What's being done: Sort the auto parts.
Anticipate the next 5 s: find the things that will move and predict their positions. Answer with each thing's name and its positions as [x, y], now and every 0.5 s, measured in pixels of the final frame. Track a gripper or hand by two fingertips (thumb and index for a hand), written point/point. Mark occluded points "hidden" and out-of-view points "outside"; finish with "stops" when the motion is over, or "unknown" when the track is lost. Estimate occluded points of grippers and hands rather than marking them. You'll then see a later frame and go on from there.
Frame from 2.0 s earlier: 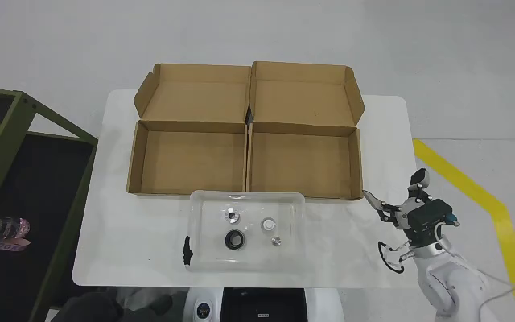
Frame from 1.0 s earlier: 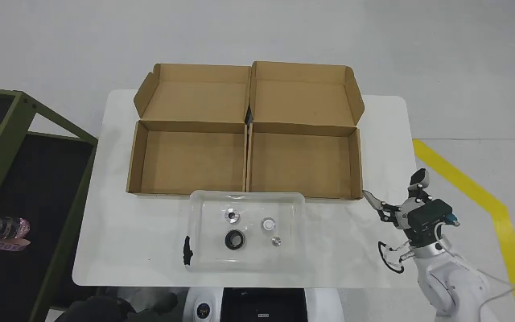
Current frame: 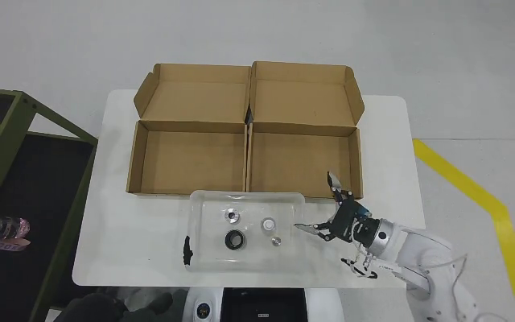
small white bottle: [269, 225] [269, 225] [269, 225] [269, 225] [268, 225] [265, 223] [266, 210] [264, 193] [267, 173] [270, 155] [270, 151]
robot's right gripper: [295, 227]/[323, 174] [266, 252]/[280, 192] [256, 259]/[265, 201] [257, 250]/[264, 206] [258, 235]/[261, 219] [254, 233]/[256, 215] [257, 219]/[260, 200] [256, 202]/[260, 183] [259, 176]/[265, 160] [262, 158]/[269, 145] [262, 153]/[269, 141]

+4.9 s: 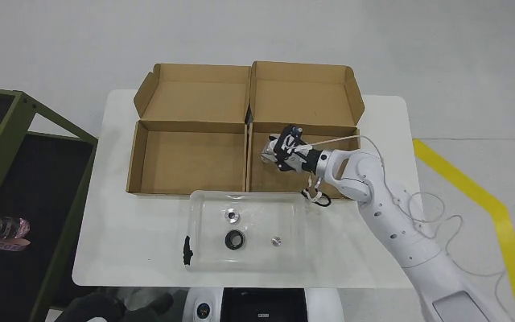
small silver-capped vial: [276, 241] [276, 241] [276, 241] [276, 241] [276, 241] [276, 241] [276, 241] [276, 241] [276, 241] [273, 240] [263, 230]
robot's right gripper: [262, 153]/[269, 141] [260, 157]/[272, 137] [262, 169]/[286, 123] [269, 209]/[287, 152] [269, 249]/[276, 190] [270, 264]/[271, 207] [272, 266]/[269, 212] [275, 268]/[271, 215] [273, 253]/[271, 227] [270, 244]/[270, 237] [261, 235]/[260, 228]

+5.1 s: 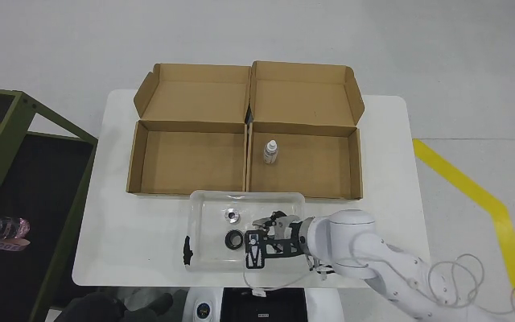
small silver-capped vial: [262, 228] [262, 207] [266, 186] [275, 174] [285, 166] [293, 159] hidden hidden hidden hidden hidden
robot's right gripper: [259, 232]/[258, 225] [257, 209]/[258, 201] [262, 190]/[264, 181] [274, 174]/[277, 166] [286, 163]/[289, 156] [288, 159]/[291, 152] [290, 158]/[292, 152] [289, 160]/[291, 154] [284, 164]/[289, 150] [282, 164]/[290, 144] [271, 183]/[280, 157]

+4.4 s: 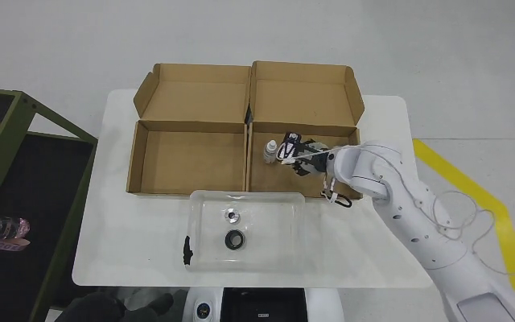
silver metal cylinder: [233, 216] [233, 216] [233, 216] [233, 216] hidden hidden [233, 216] [233, 216] [226, 217] [216, 218] [212, 197]
robot's right gripper: [282, 163]/[290, 144] [275, 176]/[283, 153] [247, 209]/[254, 180] [232, 226]/[235, 199] [227, 226]/[229, 202] [230, 224]/[231, 201] [229, 226]/[230, 202] [227, 225]/[227, 207] [221, 225]/[221, 210] [211, 227]/[210, 210] [207, 206]/[209, 187]

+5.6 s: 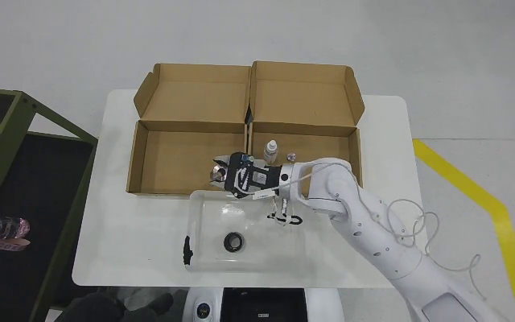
silver metal cylinder: [219, 173] [220, 155] hidden hidden hidden hidden hidden [228, 146] stops
human hand: outside outside [60, 306]/[19, 316] [64, 300]/[28, 308] [64, 295]/[31, 304] [63, 295]/[30, 305] [51, 301]/[16, 314] outside outside outside outside
robot's right gripper: [212, 181]/[216, 163] [211, 161]/[216, 145] [211, 153]/[216, 138] [216, 150]/[221, 137] [217, 150]/[222, 137] [218, 151]/[223, 137] [213, 150]/[218, 130] [196, 163]/[202, 138] [199, 201]/[203, 172] [213, 233]/[215, 204] [223, 253]/[223, 222]

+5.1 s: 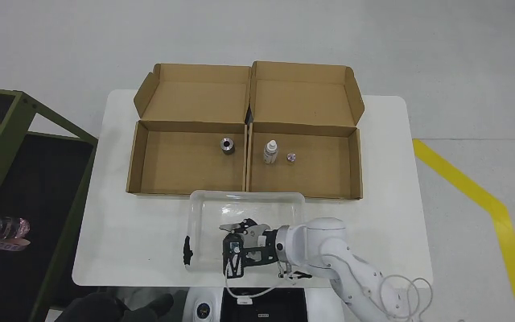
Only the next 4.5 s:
black ring: [233, 242] [233, 242] [232, 242] [224, 239] [216, 231] [213, 213] [213, 194] [220, 167] stops
robot's right gripper: [224, 254]/[224, 224] [231, 261]/[230, 222] [230, 258]/[228, 223] [223, 249]/[221, 227] [213, 243]/[212, 219] [210, 225]/[211, 201] [208, 206]/[211, 181] [215, 179]/[220, 156] [214, 171]/[219, 149] [215, 169]/[219, 149]

